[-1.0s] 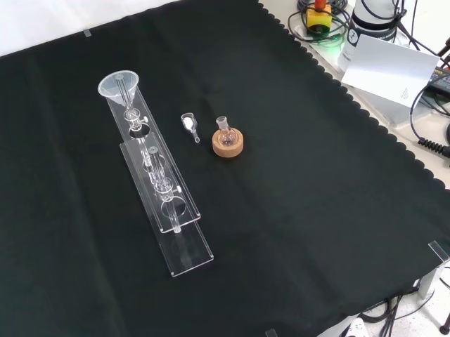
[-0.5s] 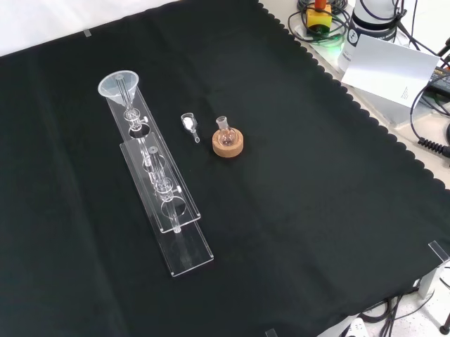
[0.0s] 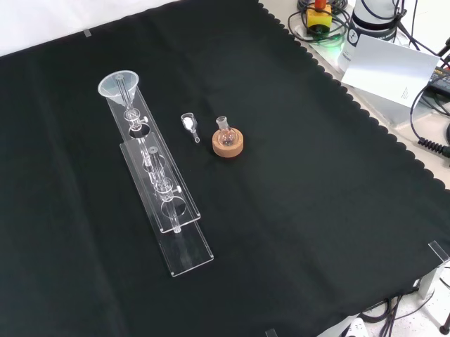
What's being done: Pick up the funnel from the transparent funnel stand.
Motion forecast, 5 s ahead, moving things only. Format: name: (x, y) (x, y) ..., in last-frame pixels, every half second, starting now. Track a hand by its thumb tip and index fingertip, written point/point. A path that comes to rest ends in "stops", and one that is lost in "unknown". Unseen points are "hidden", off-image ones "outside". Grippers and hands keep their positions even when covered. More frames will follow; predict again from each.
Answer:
white five-fingered robot hand: outside outside outside outside outside outside (139, 46)/(72, 41) (143, 57)/(78, 57) (146, 66)/(81, 67) (148, 76)/(82, 77) (149, 82)/(84, 85)

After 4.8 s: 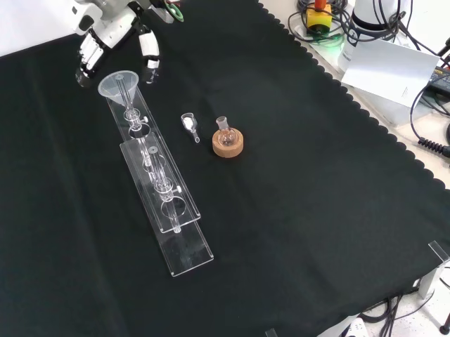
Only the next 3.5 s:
translucent plastic funnel: (120, 89) (120, 89) (120, 89) (120, 89) (122, 86) (123, 81) (120, 67) (122, 53)
white five-fingered robot hand: (149, 81)/(84, 84) (150, 84)/(85, 88) (150, 88)/(86, 92) (151, 90)/(86, 95) (152, 89)/(90, 93) (151, 86)/(92, 88) (150, 74)/(87, 72) (152, 60)/(89, 55)

